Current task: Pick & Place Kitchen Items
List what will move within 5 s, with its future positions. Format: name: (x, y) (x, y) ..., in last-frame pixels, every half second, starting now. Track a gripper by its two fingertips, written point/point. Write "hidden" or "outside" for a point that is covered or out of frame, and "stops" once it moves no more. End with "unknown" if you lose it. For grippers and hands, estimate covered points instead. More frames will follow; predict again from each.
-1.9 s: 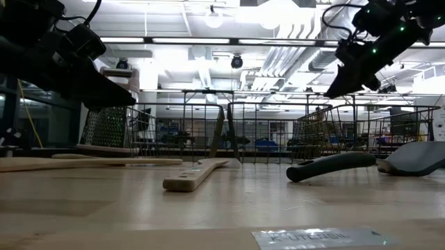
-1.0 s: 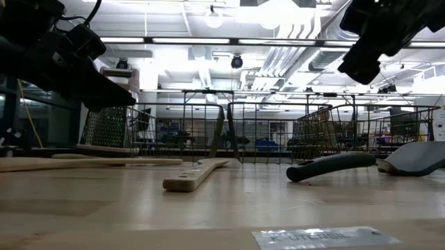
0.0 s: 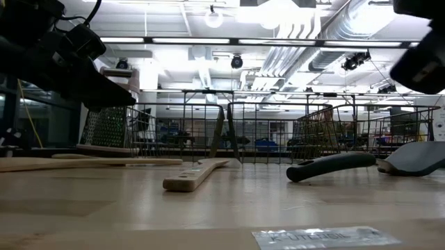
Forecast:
black spatula with thick handle: hidden hidden hidden hidden (444, 95) (444, 93) (444, 95) (442, 92) (421, 78) (388, 58) (338, 47)
robot's right gripper: outside outside outside outside outside outside outside outside outside (421, 75)/(407, 79) (303, 46)/(303, 48)

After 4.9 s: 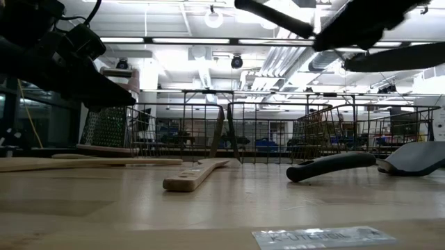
black spatula with thick handle: (349, 46) (296, 50) (291, 69) (280, 90) (270, 110) (271, 124) (271, 128) (271, 130) (270, 136) (272, 147) (273, 149)
robot's right gripper: (315, 45)/(314, 48) (275, 49)/(278, 50) (274, 69)/(277, 69) (264, 77)/(267, 78) (251, 106)/(254, 107) (254, 120)/(257, 120) (257, 127)/(261, 128) (257, 127)/(261, 127) (255, 134)/(258, 135) (255, 142)/(259, 142) (250, 129)/(261, 132)

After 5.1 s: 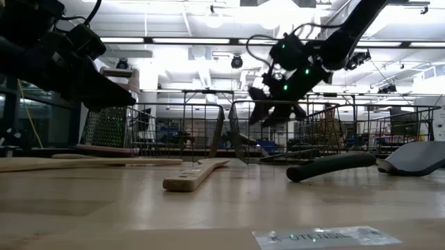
gray spatula with curved black handle: (381, 162) (381, 162) (381, 162) (381, 162) (381, 162) (381, 162) (381, 162) (371, 152) (322, 107) (285, 68) (273, 68)
robot's right gripper: (250, 122)/(261, 125) (252, 88)/(262, 94) (255, 63)/(258, 76) (288, 60)/(277, 77) (372, 106)/(343, 112) (392, 144)/(358, 141) (385, 178)/(352, 168) (380, 179)/(366, 175) (339, 137)/(333, 137) (264, 54)/(266, 55) (258, 54)/(261, 55)

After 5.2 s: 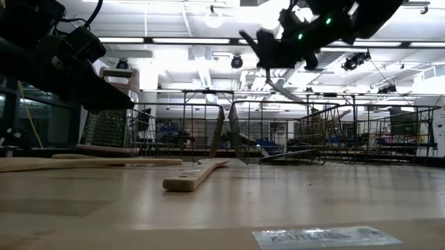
gray spatula with curved black handle: (273, 77) (274, 99) (274, 108) (274, 115) (274, 123) (274, 131) (275, 138) (276, 143) stops
robot's right gripper: (258, 66)/(262, 66) (260, 90)/(263, 90) (258, 97)/(262, 98) (259, 105)/(262, 106) (258, 120)/(261, 120) (263, 127)/(266, 127) (262, 130)/(266, 131) (258, 121)/(268, 123) (253, 80)/(259, 87) (268, 60)/(270, 70) (297, 46)/(294, 59)

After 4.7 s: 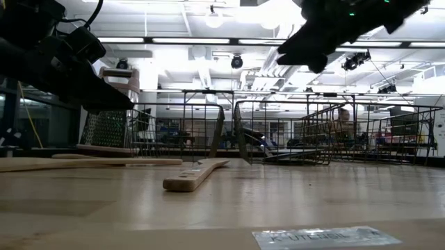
robot's left gripper: (134, 105)/(129, 100) (134, 104)/(129, 100) (134, 105)/(130, 99) (132, 104)/(128, 97) (107, 124)/(100, 119) (55, 94)/(33, 83) outside outside outside outside outside
robot's right gripper: (278, 52)/(277, 62) (302, 42)/(299, 55) (304, 41)/(300, 54) (305, 45)/(302, 57) stops

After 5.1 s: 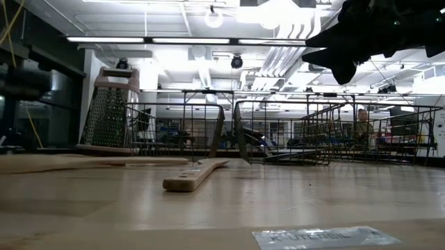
black slotted spatula with metal neck: hidden hidden (61, 43) (133, 47) (127, 50) (121, 52) (118, 53) (128, 48) (146, 48) (165, 50) (169, 50)
robot's left gripper: outside outside (112, 8)/(104, 8) (162, 40)/(159, 41) (166, 19)/(164, 19) (166, 9)/(164, 7) (166, 7)/(164, 5) outside outside outside outside
robot's right gripper: (305, 45)/(302, 58) (305, 47)/(302, 60) (305, 47)/(302, 60) (306, 47)/(302, 60) (306, 48)/(302, 61) (306, 48)/(302, 61) (306, 49)/(303, 61) (306, 49)/(303, 61) (305, 44)/(302, 58) (301, 33)/(299, 50) (302, 10)/(297, 26)

